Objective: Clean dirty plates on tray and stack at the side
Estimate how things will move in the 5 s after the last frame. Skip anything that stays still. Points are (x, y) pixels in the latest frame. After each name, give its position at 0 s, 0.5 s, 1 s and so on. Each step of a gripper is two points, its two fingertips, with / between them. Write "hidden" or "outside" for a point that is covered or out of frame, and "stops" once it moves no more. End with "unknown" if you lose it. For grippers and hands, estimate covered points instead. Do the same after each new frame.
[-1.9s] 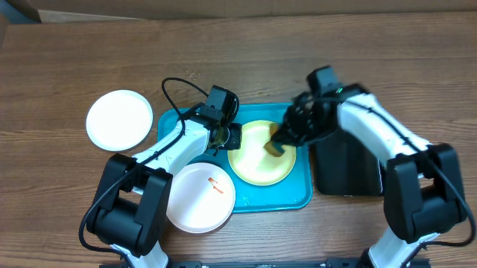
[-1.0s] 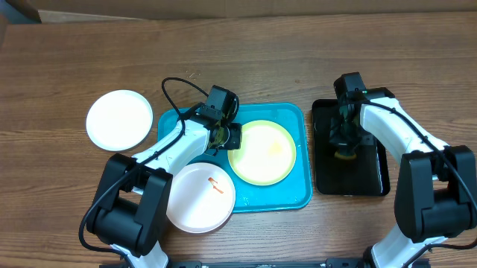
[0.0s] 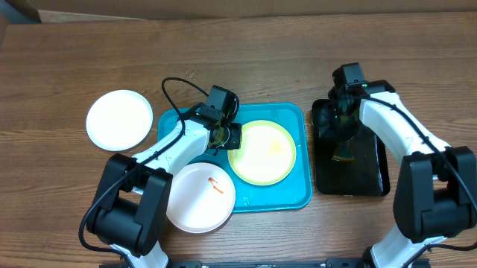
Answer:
green and yellow sponge: (344, 147) (338, 147) (335, 145) (334, 145) (335, 146) (335, 146) (335, 147) (335, 145) (334, 142) stops
black water tray: (350, 147) (345, 147) (342, 147) stops
robot's right gripper: (328, 136)/(328, 136) (309, 140)/(309, 140) (307, 135)/(316, 135) (324, 134)/(342, 136) (327, 156)/(340, 158) (330, 156)/(339, 158) (322, 139)/(349, 143) (328, 136)/(342, 138) (329, 125)/(343, 127) (327, 109)/(358, 113) (373, 104)/(406, 119)

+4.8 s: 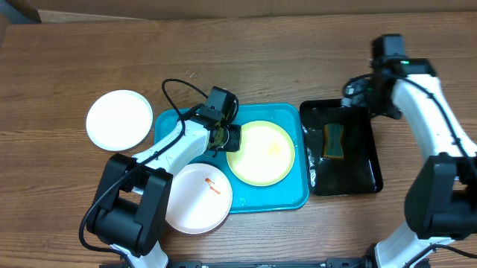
yellow plate: (260, 153) (262, 154) (264, 146) (259, 135) (258, 120) (268, 98) (322, 121) (330, 124) (334, 122) (330, 119) (251, 95)
robot's left gripper: (225, 141)/(235, 141) (227, 142)/(236, 143) (232, 143)/(232, 143) (226, 128)/(226, 128) (226, 110)/(226, 110) (237, 88)/(237, 88) (294, 103)/(294, 103) (318, 108)/(318, 108) (314, 110)/(314, 110) (305, 100)/(305, 101) (227, 88)/(227, 88)
robot's right gripper: (353, 102)/(385, 112) (385, 105)/(418, 124) stops

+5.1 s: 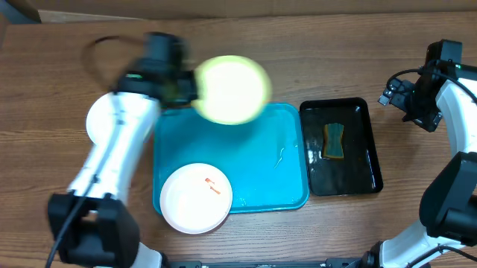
yellow plate: (231, 89) (130, 105) (113, 117) (119, 120) stops
pinkish white plate: (196, 199) (196, 199) (196, 199) (196, 199) (196, 199) (196, 199) (197, 199) (200, 198) (204, 191) (213, 160) (234, 154)
robot's left gripper: (192, 90)/(192, 90) (83, 121)/(83, 121) (83, 138)/(85, 135) (97, 137)/(110, 120) (141, 154)/(159, 140) (154, 187)/(177, 176) (159, 212)/(175, 202) (163, 222)/(174, 216) (173, 208)/(174, 208) (181, 172)/(181, 172) (199, 156)/(201, 156)

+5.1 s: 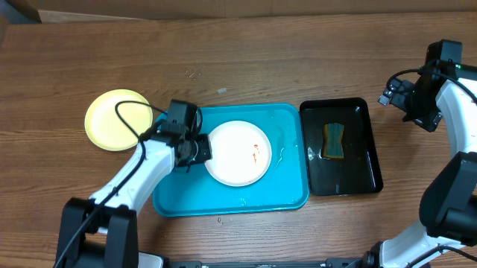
green and yellow sponge: (333, 141) (333, 141) (333, 141) (333, 141) (333, 141) (334, 145) (334, 154) stops
robot's left gripper: (200, 152)/(203, 151) (194, 146)/(207, 145) (204, 149)/(207, 149) (205, 147)/(211, 146) (205, 147)/(211, 146) (205, 147)/(211, 146) (205, 147)/(211, 146) (205, 147)/(211, 146) (202, 147)/(214, 145) (208, 143)/(210, 143) (207, 145)/(211, 144)
robot's right gripper: (384, 104)/(417, 123) (384, 104)/(417, 123) (384, 104)/(417, 123) (379, 102)/(410, 122) (343, 127)/(366, 137) (322, 148)/(343, 151) (322, 148)/(350, 151) (321, 140)/(348, 143) (322, 143)/(349, 146) (327, 147)/(343, 149) (328, 146)/(341, 148)

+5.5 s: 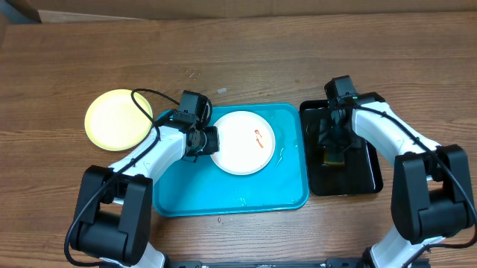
green and yellow sponge: (334, 151) (334, 150) (336, 147) (337, 148) hidden hidden hidden (258, 141) (258, 141) (257, 141) (251, 137)
robot's right gripper: (326, 144)/(341, 146) (336, 149)/(336, 149) (340, 143)/(340, 143) (341, 139)/(341, 139) (343, 138)/(343, 138) (283, 111)/(283, 111) (256, 128)/(256, 128) (251, 135)/(268, 128) (251, 137)/(262, 133) (259, 135)/(259, 135) (242, 139)/(242, 139)

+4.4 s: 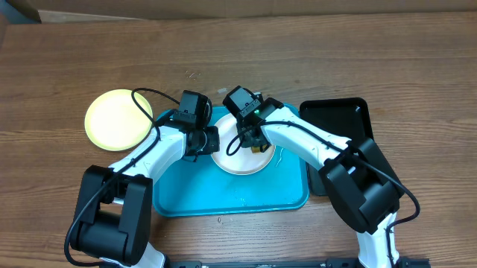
green and yellow sponge: (259, 141) (250, 141) (254, 122) (255, 124) (256, 126) (256, 127) (247, 135) (261, 130) (323, 116) (347, 126) (344, 130)
robot's right gripper: (260, 135)/(260, 135) (245, 137)/(245, 137) (255, 122)/(255, 122) (256, 137)/(256, 137) (243, 138)/(243, 138) (258, 127)/(258, 127) (252, 136)/(252, 136) (247, 122)/(247, 122) (324, 116)/(324, 116) (347, 125)/(350, 126) (345, 124)/(359, 129)

